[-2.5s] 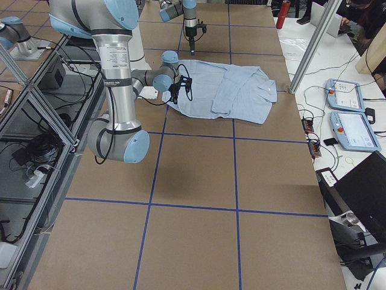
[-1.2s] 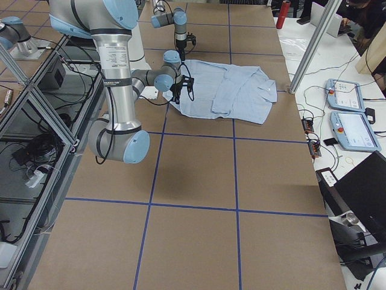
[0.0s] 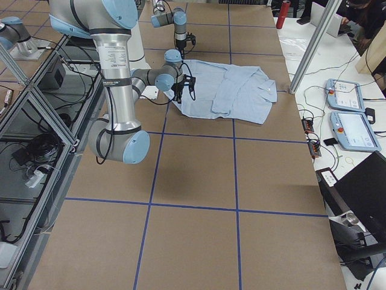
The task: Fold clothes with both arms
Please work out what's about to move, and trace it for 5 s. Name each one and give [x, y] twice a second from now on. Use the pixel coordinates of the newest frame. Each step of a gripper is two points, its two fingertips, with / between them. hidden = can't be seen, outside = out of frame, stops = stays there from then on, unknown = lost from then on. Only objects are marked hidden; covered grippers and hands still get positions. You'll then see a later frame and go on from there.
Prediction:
light blue shirt: [223, 91] [224, 91] [226, 91] [227, 91] [229, 91] [232, 91] [237, 92] [242, 93] [243, 93] stops
robot's left gripper: [182, 61]/[182, 64] [182, 62]/[182, 62] [186, 59]/[186, 59] [188, 57]/[188, 57] [188, 57]/[188, 57] [198, 52]/[198, 52] [217, 49]/[217, 49] [239, 52]/[239, 52] [251, 57]/[251, 57] [254, 61]/[254, 61] [255, 62]/[255, 62]
robot's right gripper: [180, 103]/[180, 103] [181, 103]/[181, 103] [184, 101]/[184, 101] [186, 102]/[186, 102] [189, 101]/[189, 101] [197, 100]/[197, 100] [215, 95]/[215, 95] [239, 98]/[239, 98] [254, 105]/[254, 105] [260, 113]/[260, 113] [261, 116]/[261, 116]

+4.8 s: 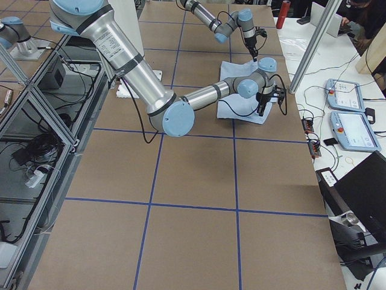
light blue shirt: [245, 94] [245, 94] [245, 94] [245, 94] [245, 94] [245, 94] [236, 99] [228, 103] [216, 106] [202, 108] [187, 110]
robot's left gripper: [255, 62]/[255, 62] [255, 61]/[256, 62] [254, 54]/[259, 59] [251, 51]/[256, 56] [250, 51]/[255, 55] [249, 51]/[254, 55] [249, 51]/[253, 55] [248, 49]/[253, 53] [246, 49]/[250, 52] [245, 49]/[249, 53] [236, 56]/[239, 59]
robot's right gripper: [261, 116]/[261, 116] [261, 115]/[260, 117] [258, 109]/[255, 121] [232, 106]/[229, 119] [222, 109]/[219, 121] [220, 113]/[219, 120] [218, 115]/[218, 115] [200, 117]/[200, 117] [159, 107]/[159, 107] [134, 100]/[134, 101] [157, 90]/[153, 100]

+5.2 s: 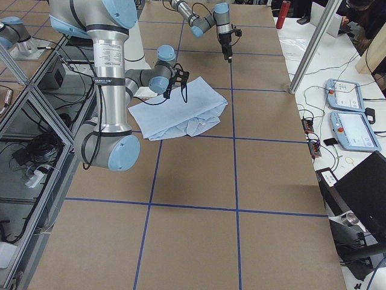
light blue shirt: [180, 111] [180, 111] [181, 111] [182, 110] [183, 109] [201, 100] [211, 95] [220, 91] [224, 90] stops
robot's left gripper: [228, 60]/[231, 63] [206, 73]/[209, 76] [199, 76]/[202, 80] [199, 79]/[201, 81] [203, 78]/[204, 78] [225, 68]/[225, 68] [247, 71]/[247, 71] [256, 72]/[256, 72] [258, 68]/[259, 68] [254, 56]/[258, 59] [243, 43]/[245, 45]
robot's right gripper: [171, 85]/[167, 98] [188, 81]/[183, 94] [191, 81]/[186, 94] [191, 81]/[186, 94] [192, 82]/[187, 96] [194, 83]/[189, 97] [196, 85]/[191, 98] [197, 87]/[192, 100] [199, 86]/[194, 99] [203, 83]/[199, 96] [200, 83]/[198, 94]

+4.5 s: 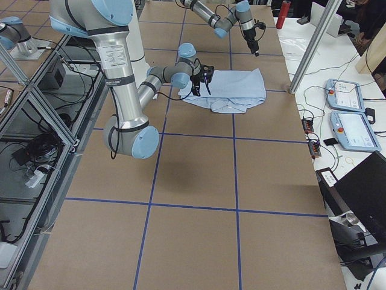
robot's left gripper: [253, 55]/[257, 57] [242, 42]/[244, 44] [238, 40]/[241, 42] [238, 40]/[240, 43] [238, 41]/[240, 43] [237, 42]/[239, 45] [236, 44]/[238, 46] [233, 46]/[236, 48] [215, 56]/[218, 58] [191, 65]/[194, 69] [186, 67]/[189, 73]
robot's right gripper: [203, 83]/[199, 96] [199, 83]/[198, 94] [194, 86]/[196, 95] [190, 91]/[192, 99] [189, 93]/[191, 100] [189, 98]/[191, 106] [189, 108]/[192, 116] [195, 96]/[198, 105] [194, 90]/[196, 100] [192, 86]/[194, 96] [193, 84]/[194, 95]

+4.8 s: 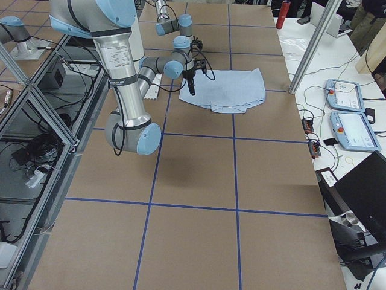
robot's right gripper: [192, 84]/[194, 95] [193, 84]/[194, 95] [193, 84]/[194, 94] [193, 84]/[194, 95] [193, 84]/[194, 95] [193, 84]/[194, 95] [190, 84]/[190, 95] [186, 84]/[181, 94] [188, 88]/[180, 97] [188, 93]/[179, 101] [187, 94]/[179, 102]

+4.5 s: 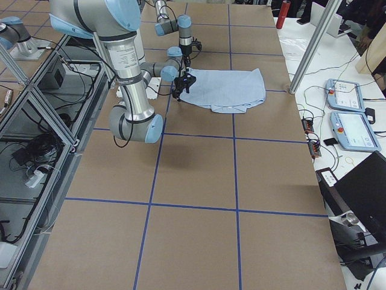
light blue shirt: [224, 90] [224, 90] [224, 90] [224, 90] [224, 90] [224, 89] [219, 88] [214, 87] [209, 87] [205, 87] [209, 87]
robot's left gripper: [187, 72]/[187, 72] [187, 72]/[187, 72] [187, 72]/[187, 72] [188, 72]/[188, 72] [188, 72]/[188, 72] [188, 71]/[188, 71] [185, 65]/[185, 65] [170, 54]/[170, 54] [167, 52]/[167, 52] [183, 52]/[183, 52] [203, 53]/[203, 53]
robot's right gripper: [188, 93]/[179, 101] [187, 94]/[179, 102] [187, 94]/[179, 101] [185, 96]/[181, 100] [183, 95]/[183, 96] [184, 92]/[184, 92] [181, 88]/[181, 88] [171, 77]/[171, 78] [171, 75]/[171, 75] [191, 78]/[191, 78] [208, 80]/[208, 80]

